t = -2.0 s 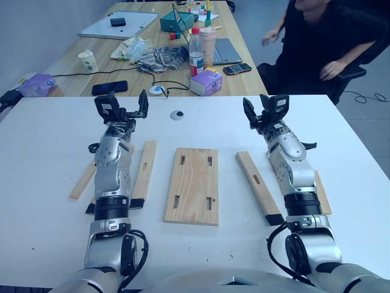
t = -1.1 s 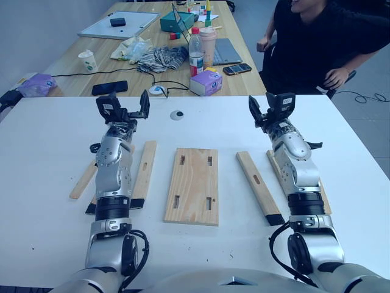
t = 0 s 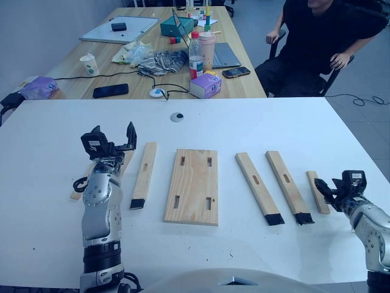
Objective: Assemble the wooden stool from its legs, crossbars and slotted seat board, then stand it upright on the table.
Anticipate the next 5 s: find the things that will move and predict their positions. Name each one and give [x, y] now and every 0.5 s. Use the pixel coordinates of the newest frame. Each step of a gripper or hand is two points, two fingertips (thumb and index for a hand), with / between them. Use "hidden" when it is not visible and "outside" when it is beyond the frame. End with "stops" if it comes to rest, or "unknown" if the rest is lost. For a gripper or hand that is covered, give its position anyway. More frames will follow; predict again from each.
plain wooden crossbar: [319, 192] [282, 162] [244, 133] [219, 116] [215, 118] [210, 119] [193, 122] [133, 134] [129, 152] [132, 154] [135, 155]
left gripper: [99, 125]/[131, 121] [132, 115]/[154, 112] [165, 105]/[176, 103] [187, 101]/[192, 99] [192, 103]/[197, 101] [197, 106]/[202, 104] [184, 110]/[189, 107] [125, 125]/[130, 123] [121, 143]/[126, 141] [124, 145]/[130, 144] [127, 147]/[134, 146]
right gripper: [315, 179]/[333, 179] [279, 158]/[293, 155] [243, 138]/[254, 130] [219, 126]/[229, 117] [215, 128]/[224, 118] [210, 129]/[219, 120] [213, 132]/[223, 122] [236, 140]/[247, 130] [237, 144]/[248, 133] [235, 147]/[245, 136] [233, 150]/[243, 140]
hand on the left: [275, 41]/[271, 43] [274, 41]/[270, 44] [274, 42]/[270, 44] [276, 41]/[271, 44] [282, 39]/[276, 42] [287, 37]/[280, 41] [289, 36]/[281, 41] [282, 39]/[273, 46] [273, 43]/[265, 50] [277, 43]/[272, 50] [281, 43]/[279, 50]
hand on the right: [331, 59]/[330, 66] [303, 61]/[300, 64] [274, 63]/[270, 62] [269, 63]/[264, 60] [299, 58]/[293, 59] [329, 53]/[323, 57] [348, 55]/[360, 58] [346, 58]/[359, 61] [335, 65]/[347, 70] [326, 63]/[333, 67] [317, 60]/[318, 63]

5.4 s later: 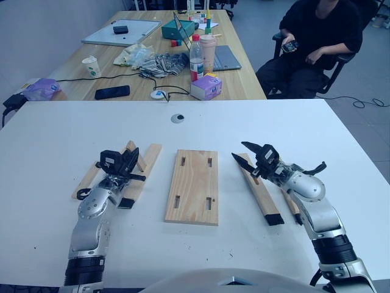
plain wooden crossbar: [138, 156] [139, 158] [140, 158] [143, 117] [167, 98] [174, 98] [175, 101] [195, 140] [195, 155] [188, 160] [187, 158]
wooden leg with black tip: [141, 175] [145, 177] [146, 178] [166, 135] [205, 114] [214, 115] [214, 117] [225, 149] [224, 159] [218, 163] [218, 158]
left gripper: [130, 149]/[138, 148] [131, 168]/[145, 172] [133, 181]/[149, 186] [153, 148]/[166, 151] [185, 140]/[195, 143] [192, 142]/[202, 146] [192, 144]/[202, 149] [160, 158]/[167, 160] [154, 162]/[160, 162] stops
right gripper: [232, 153]/[241, 142] [232, 153]/[242, 142] [233, 155]/[243, 144] [228, 134]/[237, 130] [217, 111]/[224, 111] [208, 109]/[214, 109] [206, 111]/[212, 111] [216, 149]/[227, 144] [215, 161]/[227, 153] [209, 165]/[221, 156] [209, 164]/[216, 153]
hand on the left: [285, 43]/[284, 49] [275, 42]/[274, 49] [274, 47]/[272, 54] [273, 51]/[273, 59] [278, 49]/[278, 57] [295, 46]/[295, 53] [307, 44]/[307, 52] [305, 44]/[305, 52] [288, 52]/[288, 59] [271, 62]/[271, 70] [283, 58]/[283, 66]
hand on the right: [310, 57]/[306, 61] [309, 61]/[305, 65] [307, 68]/[304, 72] [308, 72]/[305, 76] [315, 68]/[313, 77] [324, 66]/[322, 72] [335, 67]/[333, 72] [334, 70]/[332, 75] [317, 75]/[314, 80] [301, 81]/[298, 86] [307, 76]/[304, 81]

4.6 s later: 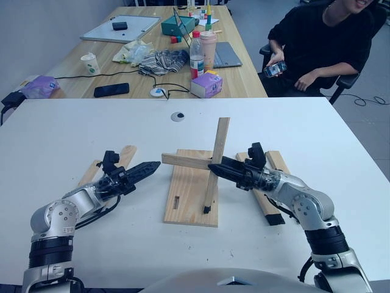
slotted wooden seat board: [193, 187] [198, 180] [200, 177] stops
plain wooden crossbar: [187, 161] [187, 157] [188, 150] [197, 159] [211, 164] [196, 172] stops
wooden leg with black tip: [216, 164] [219, 156] [223, 148] [231, 157] [246, 166] [232, 165] [234, 168] stops
wooden leg with black tip: [289, 187] [289, 187] [289, 187] [289, 187] [289, 187] [289, 187] [289, 187] [289, 187] [257, 149] [224, 112] [195, 87]
left gripper: [155, 162]/[161, 162] [157, 162]/[163, 162] [158, 162]/[163, 162] [157, 160]/[163, 161] [158, 161]/[163, 162] [160, 164]/[166, 165] [153, 162]/[160, 163] [147, 165]/[154, 165] [168, 134]/[176, 134] [190, 102]/[199, 103] [203, 82]/[213, 83]
right gripper: [208, 165]/[219, 156] [209, 164]/[215, 152] [213, 159]/[215, 145] [221, 168]/[222, 154] [234, 179]/[233, 162] [222, 180]/[221, 164] [248, 188]/[251, 166] [277, 186]/[295, 180] [249, 158]/[266, 147] [222, 129]/[237, 115] [204, 106]/[216, 89]
hand on the left: [268, 65]/[268, 73] [287, 56]/[287, 64] [303, 49]/[303, 56] [313, 50]/[313, 57] [309, 51]/[308, 59] [288, 53]/[288, 61] [268, 45]/[268, 53] [261, 46]/[257, 53] [263, 46]/[259, 51] [266, 45]/[262, 50] [268, 44]/[263, 49]
hand on the right: [298, 82]/[295, 87] [309, 75]/[307, 79] [322, 69]/[320, 74] [338, 70]/[335, 74] [338, 70]/[335, 74] [317, 73]/[314, 78] [294, 78]/[291, 84] [279, 79]/[277, 85] [281, 78]/[279, 84] [283, 77]/[281, 84] [285, 76]/[283, 83]

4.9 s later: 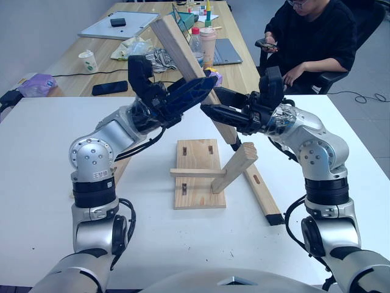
slotted wooden seat board: [199, 175] [199, 175] [199, 175] [199, 175] [199, 174] [198, 167] [198, 162] [199, 163] [201, 164] [208, 161] [208, 162]
plain wooden crossbar: [198, 173] [198, 173] [198, 174] [197, 175] [197, 173] [197, 163] [197, 157] [199, 158] [202, 158] [211, 156] [211, 157]
wooden leg with black tip: [234, 168] [234, 169] [234, 170] [234, 170] [234, 168] [232, 158] [232, 151] [234, 151] [236, 151] [244, 150] [245, 150]
wooden leg with black tip: [198, 82] [182, 109] [166, 137] [156, 155] [157, 158] [159, 152] [160, 148] [163, 153] [172, 154] [182, 153] [182, 153]
left gripper: [207, 78]/[218, 78] [188, 101]/[196, 102] [170, 124]/[174, 127] [160, 141]/[162, 147] [164, 147]/[166, 159] [166, 141]/[169, 154] [167, 138]/[171, 151] [171, 144]/[174, 159] [180, 145]/[183, 161] [188, 145]/[191, 161] [189, 147]/[190, 162]
right gripper: [200, 107]/[213, 89] [217, 104]/[228, 89] [234, 101]/[243, 90] [245, 103]/[252, 93] [246, 110]/[253, 100] [245, 113]/[252, 103] [244, 115]/[251, 106] [241, 122]/[249, 112] [241, 123]/[249, 114] [241, 127]/[249, 118] [242, 145]/[249, 134]
hand on the left: [268, 44]/[263, 49] [268, 44]/[264, 49] [268, 44]/[264, 49] [270, 46]/[266, 52] [275, 49]/[271, 56] [288, 44]/[283, 49] [303, 38]/[297, 42] [319, 36]/[313, 40] [314, 39]/[308, 43] [299, 46]/[292, 49] [281, 48]/[275, 52]
hand on the right: [285, 76]/[283, 83] [285, 76]/[283, 83] [285, 76]/[283, 82] [284, 68]/[283, 74] [284, 52]/[285, 59] [299, 51]/[298, 57] [311, 43]/[310, 48] [329, 38]/[325, 42] [324, 42]/[319, 46] [310, 49]/[303, 53] [291, 51]/[284, 55]

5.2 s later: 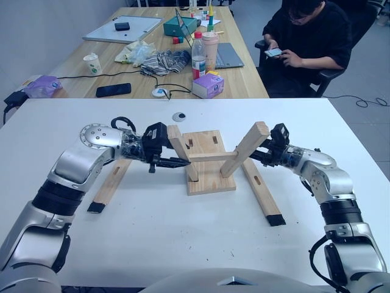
slotted wooden seat board: [208, 162] [208, 162] [206, 163] [204, 165] [204, 165] [205, 166] [196, 186] [196, 186] [194, 179] [196, 183] [198, 187]
plain wooden crossbar: [211, 157] [211, 156] [211, 158] [211, 160] [211, 160] [214, 160] [229, 169] [231, 165] [222, 142] [213, 140] [204, 138]
wooden leg with black tip: [245, 150] [244, 149] [244, 149] [244, 150] [244, 150] [245, 148] [243, 146] [242, 146] [211, 121] [214, 124] [218, 127]
wooden leg with black tip: [183, 153] [182, 152] [182, 155] [180, 158] [180, 158] [185, 162] [214, 198] [219, 190] [241, 153] [216, 146] [191, 140]
left gripper: [190, 148]/[190, 163] [189, 147]/[190, 161] [186, 169]/[188, 184] [176, 190]/[180, 204] [161, 161]/[171, 175] [152, 154]/[163, 167] [147, 145]/[159, 157] [142, 136]/[156, 151] [158, 195]/[154, 221] [148, 179]/[150, 202] [139, 163]/[146, 184]
right gripper: [243, 153]/[250, 140] [239, 156]/[246, 144] [241, 156]/[248, 145] [240, 160]/[248, 149] [228, 173]/[239, 167] [227, 173]/[236, 168] [230, 175]/[236, 169] [247, 204]/[246, 191] [236, 166]/[247, 156] [239, 171]/[247, 161] [241, 176]/[248, 165]
hand on the left: [274, 49]/[268, 54] [267, 50]/[262, 55] [276, 51]/[271, 55] [285, 52]/[280, 56] [288, 54]/[282, 60] [281, 50]/[276, 55] [275, 44]/[270, 48] [277, 45]/[272, 49] [280, 51]/[277, 56] [277, 48]/[273, 53] [274, 45]/[269, 50]
hand on the right: [283, 51]/[276, 56] [277, 52]/[270, 58] [286, 52]/[280, 58] [294, 52]/[290, 58] [296, 55]/[292, 61] [291, 51]/[286, 56] [286, 50]/[283, 54] [287, 49]/[283, 53] [292, 52]/[287, 57] [288, 50]/[284, 55] [284, 48]/[280, 52]

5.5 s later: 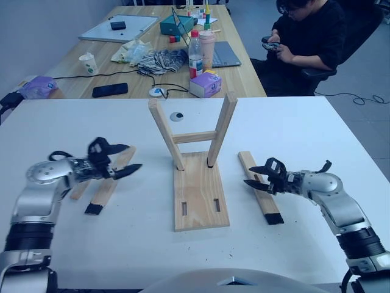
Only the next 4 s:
wooden crossbar with black corner: [86, 179] [86, 179] [86, 179] [132, 110] [188, 23] [212, 27] [215, 31] stops
left gripper: [130, 146]/[143, 165] [107, 163]/[118, 175] [84, 180]/[94, 184] [123, 112]/[136, 120] [177, 22]/[194, 36] [195, 33]/[209, 48] [198, 39]/[212, 54] [200, 39]/[214, 56] [200, 39]/[215, 59]
right gripper: [244, 181]/[249, 169] [247, 179]/[252, 168] [249, 177]/[256, 166] [235, 106]/[243, 100] [217, 18]/[226, 17] [237, 0]/[247, 0] [233, 0]/[243, 0] [225, 0]/[235, 0] [229, 0]/[238, 0]
hand on the left: [271, 43]/[266, 47] [276, 47]/[271, 51] [280, 50]/[276, 55] [278, 45]/[274, 49] [275, 36]/[272, 40] outside outside outside outside
hand on the right: [280, 46]/[277, 50] [286, 49]/[282, 54] [292, 53]/[287, 58] outside outside outside outside outside outside

